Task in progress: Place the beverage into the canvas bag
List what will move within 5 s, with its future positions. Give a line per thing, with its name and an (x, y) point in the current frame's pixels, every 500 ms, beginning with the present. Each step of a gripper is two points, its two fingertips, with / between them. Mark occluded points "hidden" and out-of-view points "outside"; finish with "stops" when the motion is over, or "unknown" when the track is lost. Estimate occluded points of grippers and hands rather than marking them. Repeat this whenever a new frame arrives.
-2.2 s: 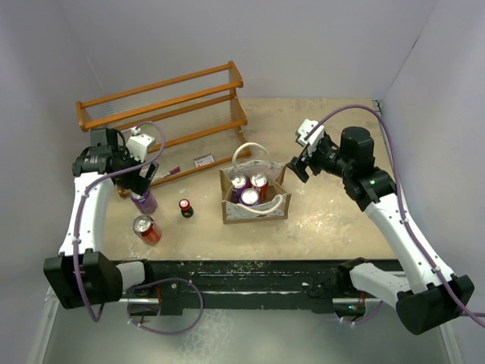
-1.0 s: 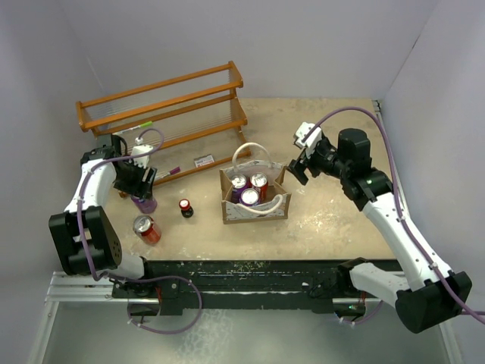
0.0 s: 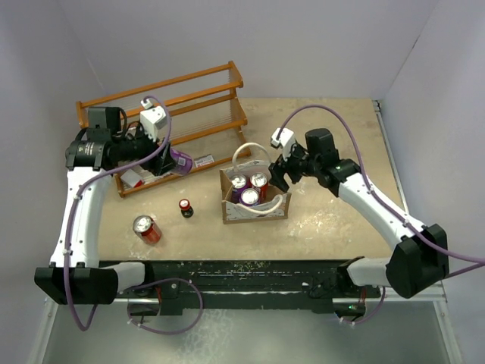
purple soda can: (177, 161) (212, 162) (250, 176) (266, 185) (273, 190) (271, 194) hidden hidden hidden hidden hidden
robot's left gripper: (165, 152)/(178, 164) (202, 150)/(210, 167) (244, 164)/(247, 182) (262, 171)/(263, 189) (271, 178)/(271, 196) (271, 187)/(269, 205) (273, 189)/(270, 207) (274, 191)/(268, 208) stops
robot's right gripper: (269, 181)/(282, 162) (272, 177)/(285, 160) (280, 175)/(292, 161) (289, 172)/(301, 161) (290, 173)/(301, 161) (290, 173)/(301, 162) (291, 173)/(301, 161) (291, 172)/(302, 160) (296, 170)/(307, 159) stops

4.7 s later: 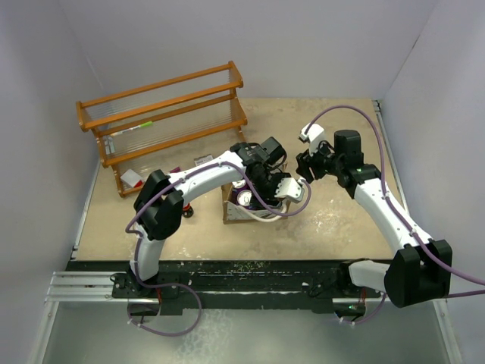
robot's left gripper: (273, 194)/(267, 211) (273, 194)/(267, 211) (274, 193)/(267, 212) (273, 192)/(266, 213) (273, 189)/(265, 210) (273, 182)/(265, 204) (268, 170)/(261, 194) (223, 146)/(223, 174) (161, 170)/(173, 196) (137, 209)/(152, 229) (139, 217)/(153, 235)

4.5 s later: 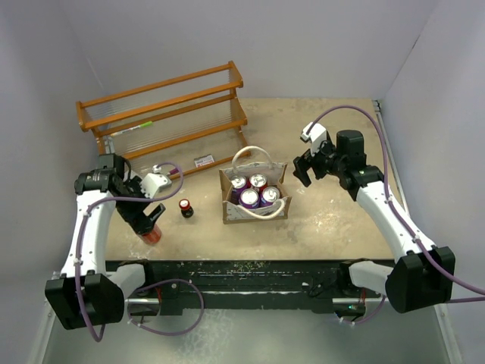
red cola can: (147, 230) (147, 230) (147, 230) (152, 209) (162, 182) (183, 160) (218, 160) (241, 170) (254, 177) (260, 177) (267, 176)
robot's left gripper: (137, 210)/(152, 230) (139, 218)/(153, 235) (142, 222)/(153, 235) (143, 206)/(154, 220) (148, 172)/(160, 188) (173, 151)/(183, 169) (211, 147)/(215, 168) (236, 157)/(237, 178) (249, 162)/(249, 183) (254, 164)/(253, 185) (267, 174)/(266, 195)
robot's right gripper: (294, 172)/(312, 154) (294, 172)/(312, 154) (294, 172)/(312, 154) (294, 172)/(312, 154) (293, 173)/(311, 154) (293, 173)/(310, 155) (289, 174)/(305, 155) (284, 175)/(297, 156) (272, 183)/(284, 166) (278, 181)/(287, 170) (286, 176)/(293, 169)

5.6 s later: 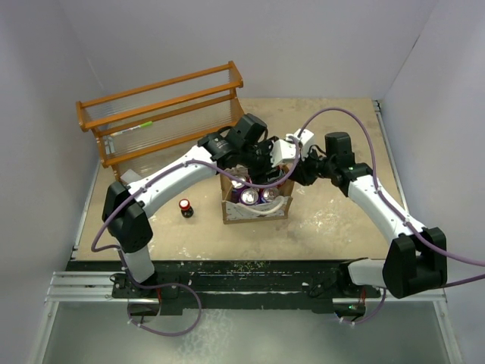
robot's left gripper: (272, 164)/(275, 184) (273, 163)/(276, 183) (272, 166)/(276, 185) (273, 169)/(276, 187) (275, 170)/(278, 188) (277, 171)/(281, 188) (279, 170)/(284, 190) (278, 169)/(283, 192) (279, 169)/(283, 193) (279, 164)/(281, 190) (279, 163)/(277, 191)

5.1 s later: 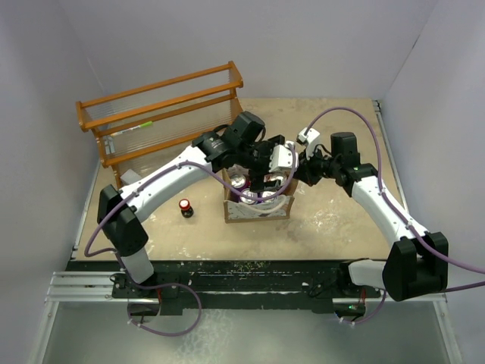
robot's left gripper: (279, 162)/(276, 190) (268, 154)/(264, 184) (226, 124)/(232, 156) (182, 107)/(201, 133) (141, 106)/(169, 122) (129, 110)/(161, 121) (122, 111)/(157, 123) (130, 132)/(161, 143) stops
robot's right gripper: (293, 174)/(293, 174) (293, 174)/(293, 174) (289, 176)/(290, 176) (280, 180)/(285, 171) (285, 175)/(301, 156) (321, 138)/(352, 128) (350, 128)/(388, 124) (349, 140)/(384, 138) (351, 143)/(388, 139) (349, 146)/(385, 141) (350, 140)/(386, 135)

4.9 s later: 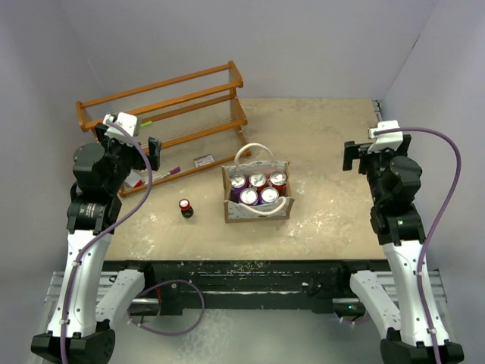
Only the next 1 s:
robot's left gripper: (127, 132)/(160, 142) (118, 129)/(153, 137) (112, 128)/(148, 135)
robot's right gripper: (349, 144)/(385, 139) (355, 126)/(393, 121) (352, 139)/(389, 135)

